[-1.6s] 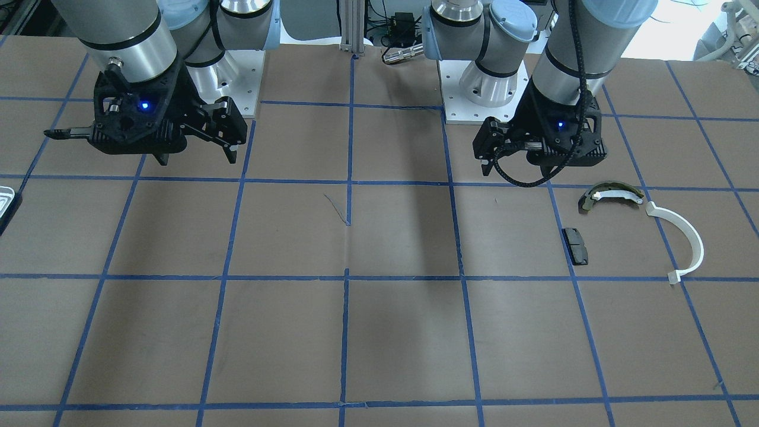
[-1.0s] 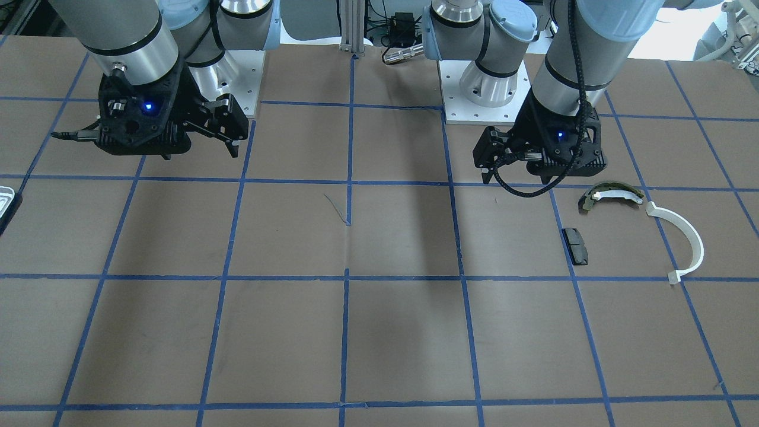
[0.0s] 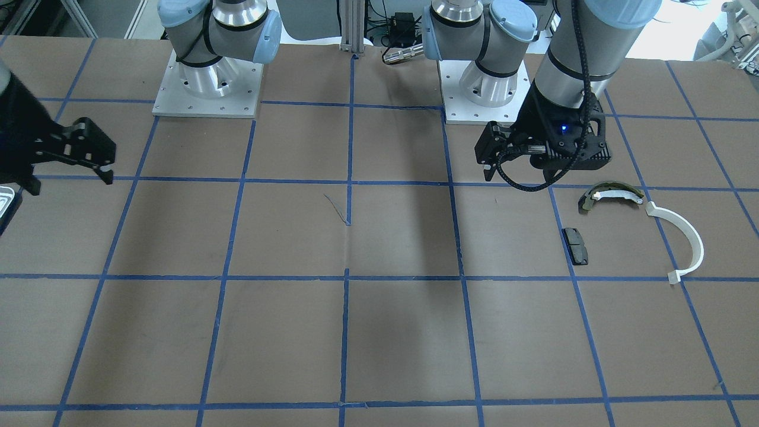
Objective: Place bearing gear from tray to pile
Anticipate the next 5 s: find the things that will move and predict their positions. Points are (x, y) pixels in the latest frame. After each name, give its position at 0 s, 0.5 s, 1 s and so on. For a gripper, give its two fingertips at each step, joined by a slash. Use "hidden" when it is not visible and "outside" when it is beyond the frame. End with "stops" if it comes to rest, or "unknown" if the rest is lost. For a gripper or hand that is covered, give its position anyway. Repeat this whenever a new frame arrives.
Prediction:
robot's right gripper: (111, 178)/(44, 187) (1, 186)/outside outside outside outside outside outside outside outside outside outside

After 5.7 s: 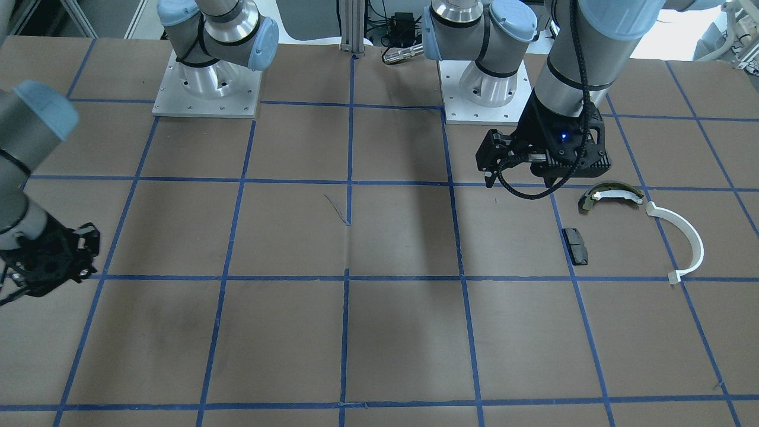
robot's left gripper: (542, 186)/(489, 186) (543, 186)/(489, 186) (542, 185)/(489, 185) (539, 186)/(486, 186) (535, 186)/(483, 187) (512, 197)/(465, 198) (460, 206)/(415, 204) (418, 225)/(376, 220) (404, 239)/(365, 232) (397, 243)/(362, 237) (393, 240)/(364, 235)
robot's right gripper: (83, 267)/(71, 275) (226, 268)/(213, 273) (339, 232)/(328, 235) (375, 219)/(364, 219) (380, 224)/(350, 225) (301, 242)/(254, 242) (146, 250)/(95, 245) (31, 231)/outside outside outside outside

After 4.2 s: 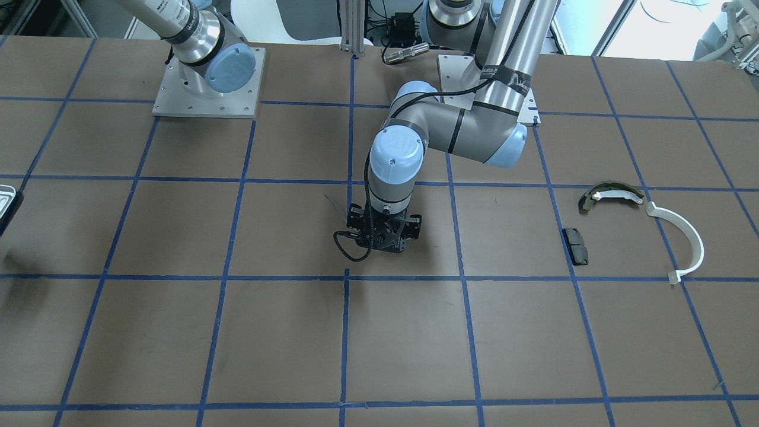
robot's left gripper: (399, 242)/(362, 236) (395, 242)/(363, 236) (391, 238)/(366, 233) (385, 239)/(375, 237) (438, 254)/(427, 252) (565, 265)/(553, 264) (625, 251)/(614, 250) (607, 245)/(597, 244) (610, 241)/(600, 240) (614, 241)/(602, 240) (636, 246)/(600, 243)
robot's right gripper: outside outside outside outside outside outside (48, 266)/(33, 267) (224, 262)/(211, 264) (345, 237)/(334, 238) (364, 239)/(353, 240) (362, 245)/(323, 251)

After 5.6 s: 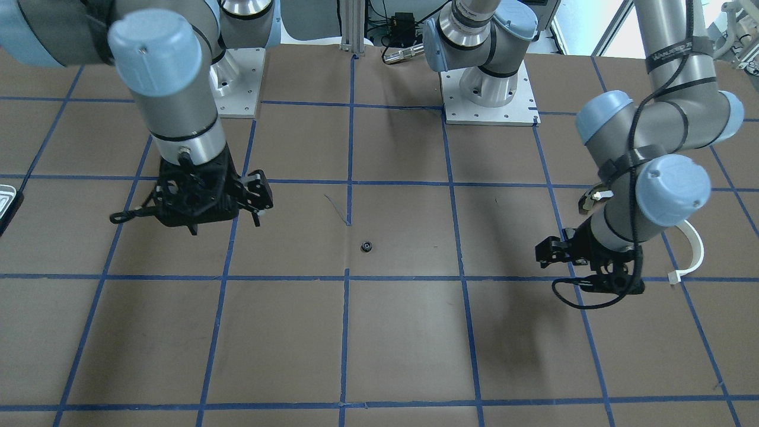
robot's left gripper: (587, 266)/(542, 264) (474, 264)/(429, 260) (417, 257)/(376, 249) (399, 252)/(360, 242) (388, 251)/(357, 242) (382, 251)/(359, 244) (376, 251)/(366, 247) (401, 259)/(390, 256) (537, 279)/(525, 278) (630, 259)/(619, 259) (629, 249)/(619, 249)
robot's right gripper: (255, 221)/(198, 228) (219, 142)/(155, 143) (210, 133)/(147, 129) (208, 132)/(144, 130) (194, 133)/(129, 134) (194, 135)/(129, 135) (188, 151)/(120, 152) (177, 174)/(105, 175) (184, 172)/(115, 173) (188, 165)/(121, 166) (190, 163)/(122, 164)

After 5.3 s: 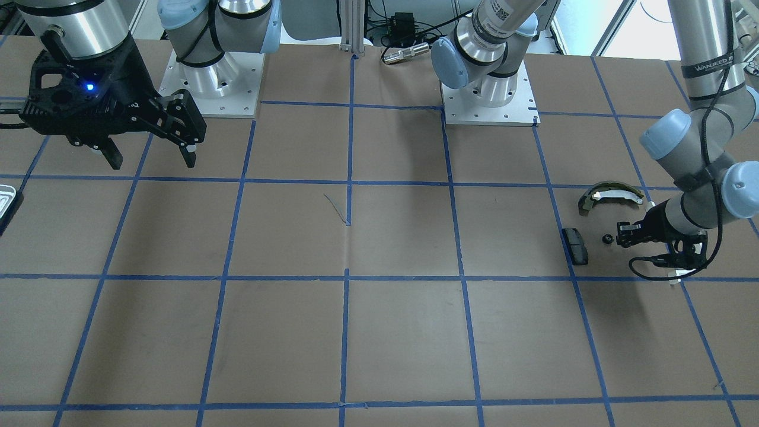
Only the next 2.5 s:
robot's left gripper: (628, 242)/(618, 241) (630, 238)/(620, 238) (632, 237)/(615, 236) (654, 239)/(616, 238) (643, 250)/(597, 250) (568, 217)/(516, 215)

